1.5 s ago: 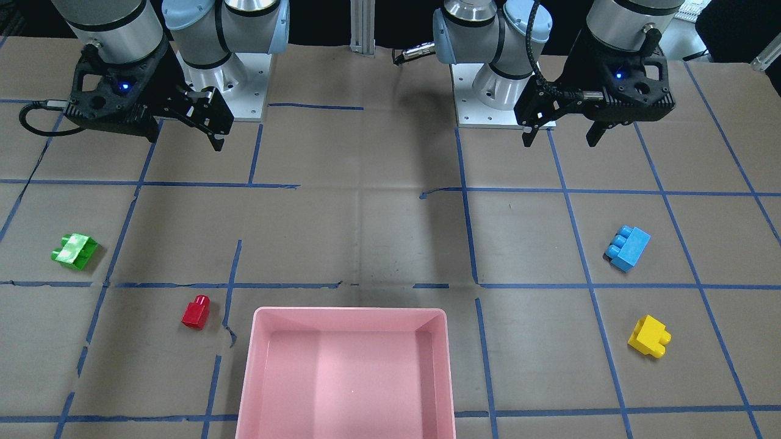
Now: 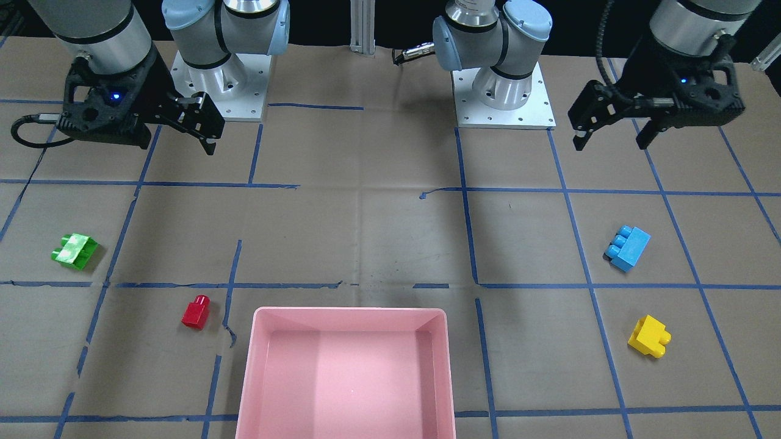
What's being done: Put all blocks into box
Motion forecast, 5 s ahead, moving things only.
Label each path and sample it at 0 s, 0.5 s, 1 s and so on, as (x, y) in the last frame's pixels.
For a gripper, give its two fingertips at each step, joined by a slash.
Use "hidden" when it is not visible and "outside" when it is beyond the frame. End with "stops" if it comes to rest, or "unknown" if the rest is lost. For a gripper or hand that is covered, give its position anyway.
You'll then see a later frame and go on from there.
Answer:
blue block: (627, 248) (627, 248) (627, 248) (627, 248) (627, 249) (626, 250) (627, 251) (628, 252) (630, 252) (608, 271) (587, 290)
green block: (74, 251) (74, 251) (74, 251) (74, 251) (74, 251) (74, 251) (73, 252) (71, 253) (68, 254) (49, 241) (29, 229)
robot's left gripper: (635, 148)/(578, 148) (691, 165)/(637, 154) (692, 199)/(648, 175) (677, 244)/(639, 218) (649, 257)/(614, 233) (640, 262)/(607, 236) (637, 265)/(606, 237) (632, 265)/(608, 241) (636, 264)/(615, 244) (646, 265)/(623, 244) (623, 282)/(594, 259)
robot's right gripper: (209, 152)/(150, 146) (115, 169)/(58, 160) (28, 207)/outside (44, 250)/(4, 232) (75, 258)/(36, 244) (86, 257)/(45, 247) (93, 255)/(53, 246) (92, 254)/(62, 247) (83, 256)/(57, 249) (35, 255)/(5, 246) (10, 233)/outside

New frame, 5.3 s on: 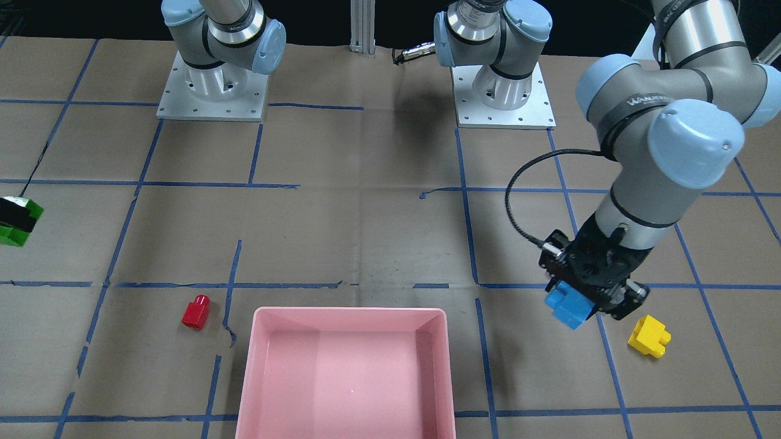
blue block: (572, 302) (470, 341) (398, 367) (389, 367) stops
green block: (16, 221) (60, 229) (91, 234) (93, 235) (129, 254) (234, 310) (275, 347) (282, 373) (289, 400) (292, 409) (292, 409)
robot's left gripper: (585, 314)/(551, 290) (485, 374)/(450, 350) (404, 376)/(376, 353) (419, 379)/(377, 347) (521, 344)/(471, 313) (637, 310)/(581, 285) (679, 292)/(629, 268) (687, 304)/(642, 283) (682, 329)/(638, 304) (673, 338)/(630, 312) (673, 347)/(630, 321)
robot's right gripper: (31, 226)/outside (101, 236)/(63, 228) (114, 239)/(77, 230) (115, 239)/(77, 231) (136, 249)/(98, 242) (253, 298)/(215, 290) (318, 360)/(283, 353) (330, 385)/(280, 376) (291, 347)/(230, 338) (215, 297)/(157, 286) (201, 298)/(153, 287)

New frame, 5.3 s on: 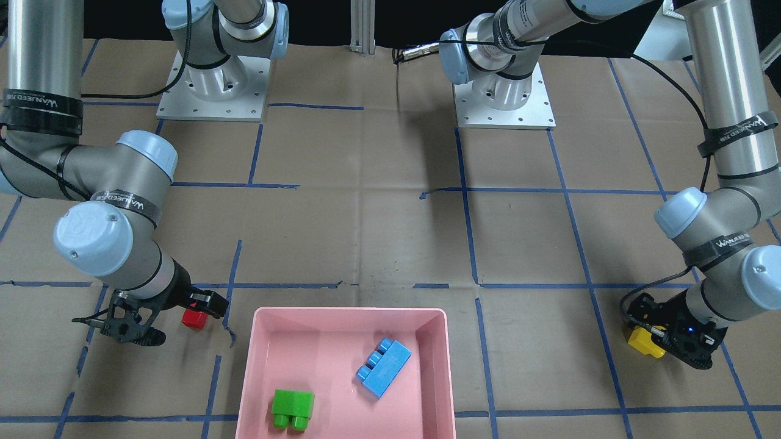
yellow block: (648, 339) (630, 342) (611, 344) (569, 358) (479, 385) (420, 390) stops
red block: (195, 312) (195, 313) (195, 314) (196, 315) (195, 319) (190, 325) (193, 329) (197, 334) (228, 336) (274, 337) (319, 337)
robot's left gripper: (667, 345)/(631, 324) (663, 341)/(636, 325) (646, 339)/(617, 323) (588, 356)/(555, 344) (495, 391)/(459, 383) (424, 385)/(389, 378) (439, 353)/(386, 343) (514, 285)/(458, 281) (542, 217)/(482, 214) (549, 201)/(486, 198) (548, 185)/(486, 183)
robot's right gripper: (218, 311)/(175, 300) (224, 315)/(183, 302) (226, 312)/(187, 300) (220, 312)/(196, 305) (215, 312)/(199, 308) (198, 320)/(182, 315) (173, 310)/(154, 304) (189, 314)/(168, 309) (284, 349)/(263, 347) (324, 363)/(304, 362) (337, 365)/(289, 361)

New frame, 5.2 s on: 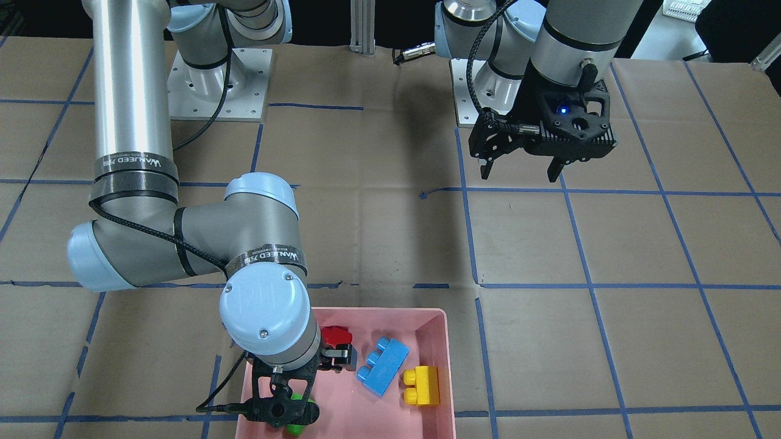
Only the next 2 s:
robot's right gripper: (336, 364)/(282, 360) (287, 329)/(230, 323) (229, 222)/(168, 218) (220, 165)/(161, 160) (215, 157)/(154, 151)

